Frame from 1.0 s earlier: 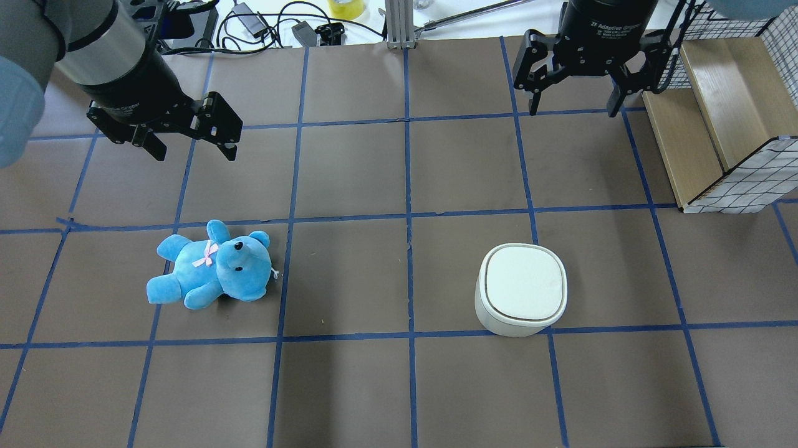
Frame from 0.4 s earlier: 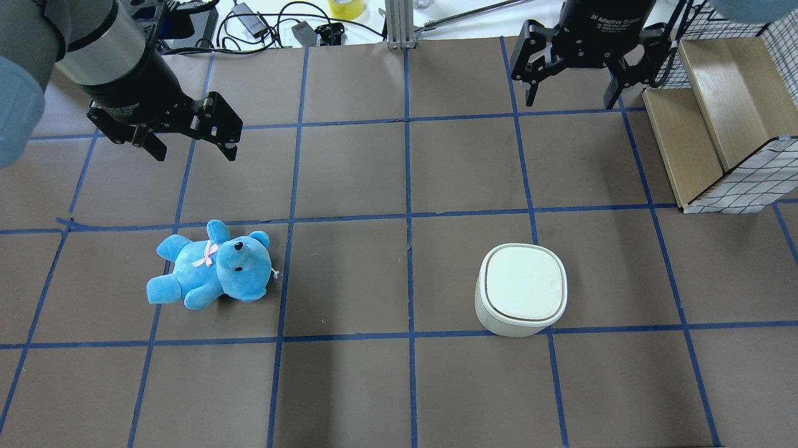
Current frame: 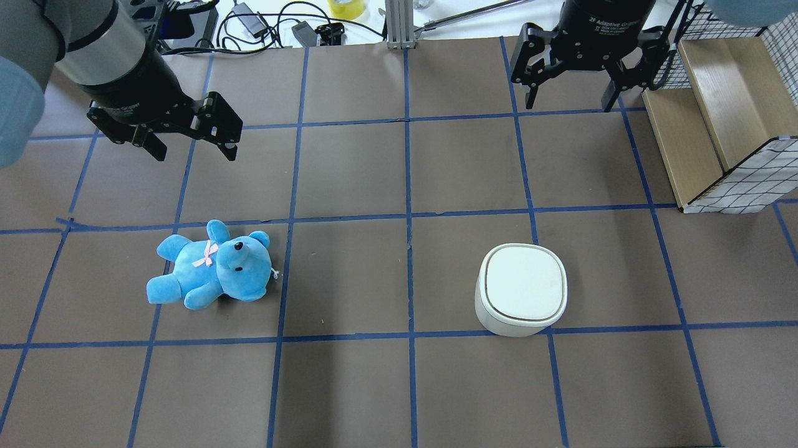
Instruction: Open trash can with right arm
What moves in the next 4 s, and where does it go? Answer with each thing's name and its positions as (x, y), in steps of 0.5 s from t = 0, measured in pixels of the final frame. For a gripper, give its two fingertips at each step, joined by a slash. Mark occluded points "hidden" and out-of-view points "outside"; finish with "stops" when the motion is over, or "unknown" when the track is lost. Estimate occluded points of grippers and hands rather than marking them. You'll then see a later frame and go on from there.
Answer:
robot's right gripper: (534, 119)/(599, 122) (549, 221)/(567, 222) (538, 270)/(538, 270) (530, 276)/(530, 276) (529, 265)/(537, 266) (532, 185)/(583, 190) (531, 159)/(600, 163) (527, 131)/(598, 136) (526, 128)/(597, 133)

